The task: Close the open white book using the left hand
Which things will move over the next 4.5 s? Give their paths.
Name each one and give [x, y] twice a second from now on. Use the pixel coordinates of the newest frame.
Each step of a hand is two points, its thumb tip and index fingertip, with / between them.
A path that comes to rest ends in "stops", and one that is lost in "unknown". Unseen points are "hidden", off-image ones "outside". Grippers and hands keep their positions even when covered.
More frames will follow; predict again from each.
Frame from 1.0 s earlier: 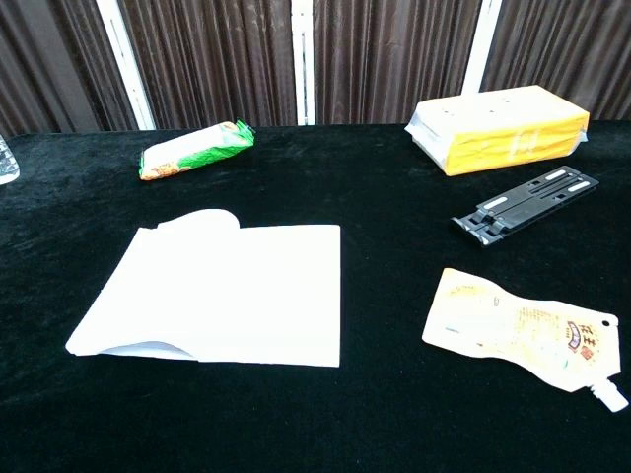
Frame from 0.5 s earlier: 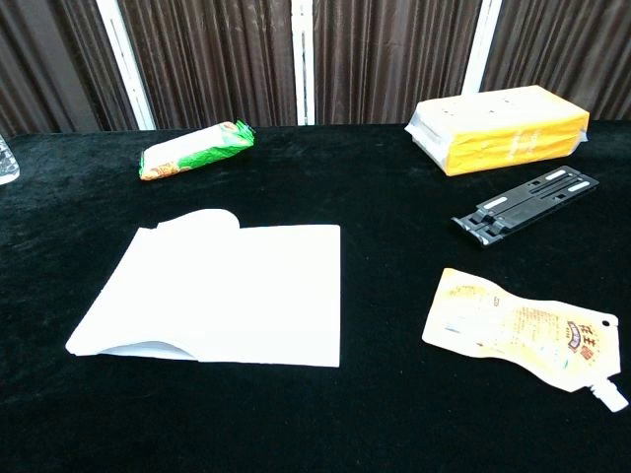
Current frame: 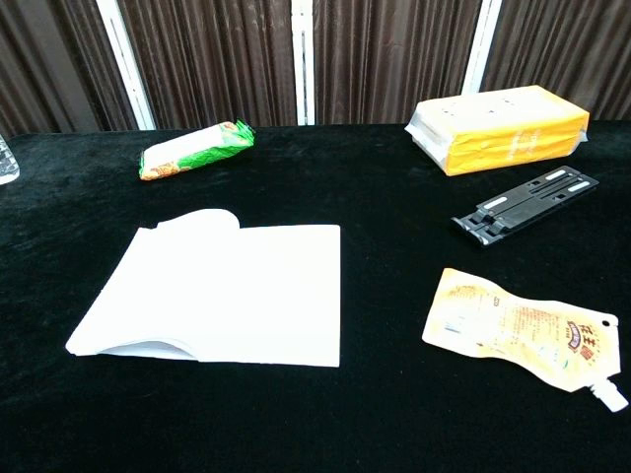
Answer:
white book: [217, 292] [217, 292] [217, 292] [220, 288] [220, 287] [220, 287] [225, 277] [240, 260] [273, 276] [278, 290]
left robot hand: outside [0, 325]/[48, 206] [76, 354]/[133, 244] [101, 354]/[156, 254] [109, 356]/[166, 253] [111, 356]/[168, 250] [121, 315]/[170, 233] [156, 268]/[205, 175] [136, 251]/[179, 145] [70, 259]/[107, 137]

